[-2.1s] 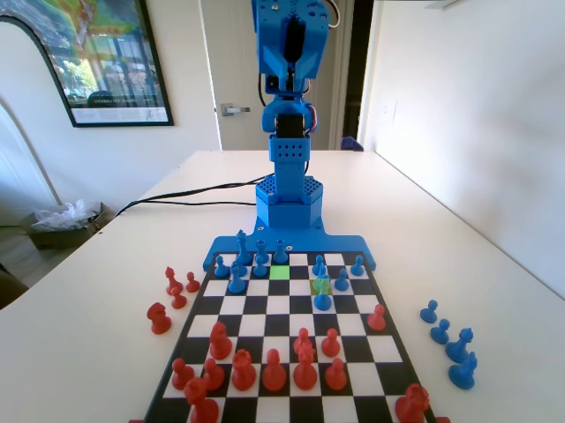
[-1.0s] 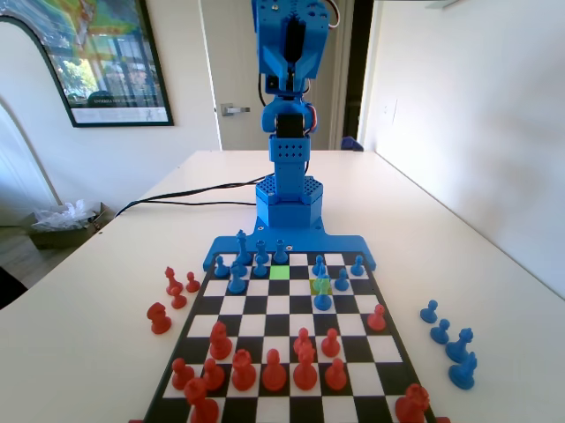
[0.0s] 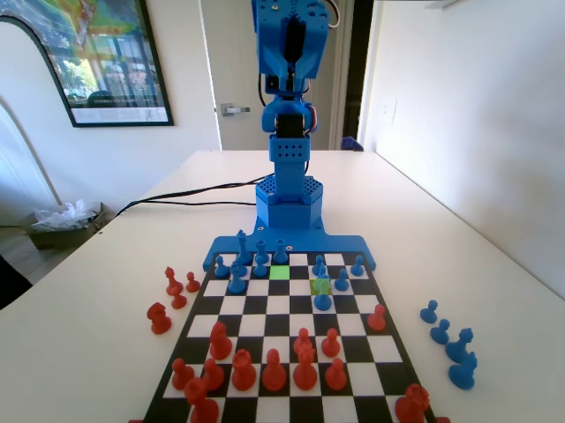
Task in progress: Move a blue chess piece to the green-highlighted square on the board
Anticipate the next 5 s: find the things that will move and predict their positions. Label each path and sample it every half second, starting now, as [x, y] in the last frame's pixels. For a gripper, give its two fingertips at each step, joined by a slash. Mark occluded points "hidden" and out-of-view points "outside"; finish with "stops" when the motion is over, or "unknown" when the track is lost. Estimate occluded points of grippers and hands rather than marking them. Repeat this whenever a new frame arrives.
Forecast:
gripper: [283, 112]/[289, 113] [283, 112]/[289, 113] [283, 112]/[289, 113] [283, 111]/[284, 111] [286, 111]/[286, 111] [299, 115]/[303, 114] [320, 186]/[325, 186] [338, 245]/[342, 245] [324, 272]/[330, 272] [320, 279]/[327, 279] [316, 284]/[322, 284]

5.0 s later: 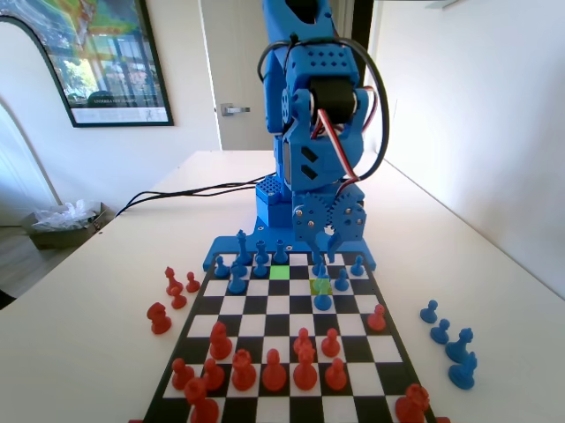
blue chess knight: [321, 280] [321, 280] [321, 280] [321, 280] [321, 280] [316, 273] [295, 259] [284, 257] [280, 261] stops
gripper: [316, 284]/[322, 284] [314, 288]/[321, 288] [314, 291]/[321, 291] [313, 294]/[319, 293] [314, 296]/[316, 296] [304, 282]/[306, 282] [285, 274]/[286, 274] [266, 270]/[268, 270] [262, 277]/[263, 277] [272, 276]/[274, 277] [271, 276]/[273, 276]

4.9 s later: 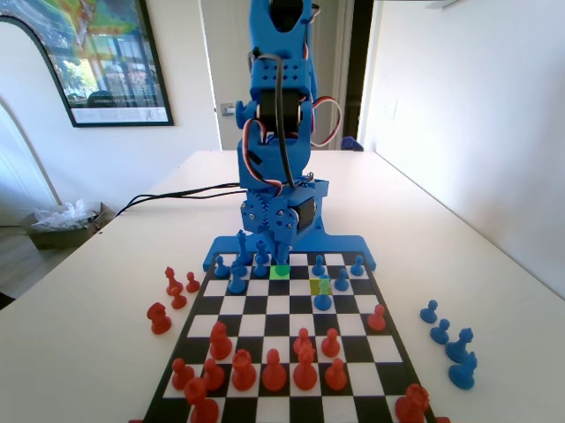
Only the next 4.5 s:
gripper: [272, 276]/[274, 276] [270, 275]/[272, 276] [270, 278]/[274, 279] [270, 275]/[281, 280] [266, 267]/[270, 268] [269, 241]/[269, 241] [289, 182]/[289, 182] [289, 142]/[289, 142] [289, 121]/[289, 121] [286, 110]/[290, 110]

